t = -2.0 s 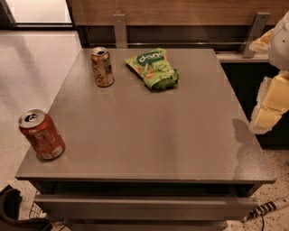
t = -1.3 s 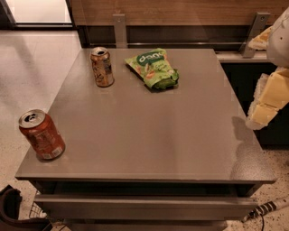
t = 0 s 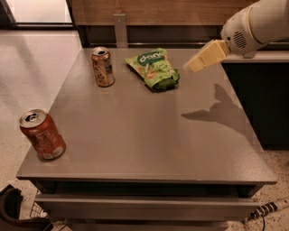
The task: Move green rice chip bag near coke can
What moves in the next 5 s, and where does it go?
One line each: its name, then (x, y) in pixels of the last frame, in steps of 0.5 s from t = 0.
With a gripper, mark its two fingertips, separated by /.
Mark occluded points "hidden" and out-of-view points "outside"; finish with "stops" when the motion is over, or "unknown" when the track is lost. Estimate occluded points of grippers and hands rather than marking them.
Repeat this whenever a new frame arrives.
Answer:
robot gripper: (186, 69)/(224, 33) (169, 61)/(209, 32) (159, 64)/(198, 35) (147, 68)/(184, 40) (141, 72)/(176, 46) (139, 76)/(172, 51) (140, 80)/(172, 56) (143, 79)/(163, 62) (145, 78)/(159, 65) stops

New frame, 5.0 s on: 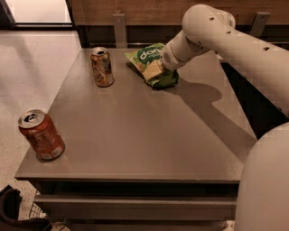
green rice chip bag: (154, 65) (157, 64) (168, 60) (181, 51) (192, 46) (197, 49) (192, 57) (160, 79) (128, 101) (116, 116) (111, 122)
robot gripper: (145, 78)/(158, 65) (148, 76)/(161, 63) (159, 71)/(172, 58) (171, 64)/(185, 50) (183, 59)/(197, 45) (190, 63)/(203, 48) (188, 74)/(200, 57) (162, 99)/(172, 80) (136, 125)/(144, 104) (124, 139)/(131, 119) (118, 144)/(126, 124)

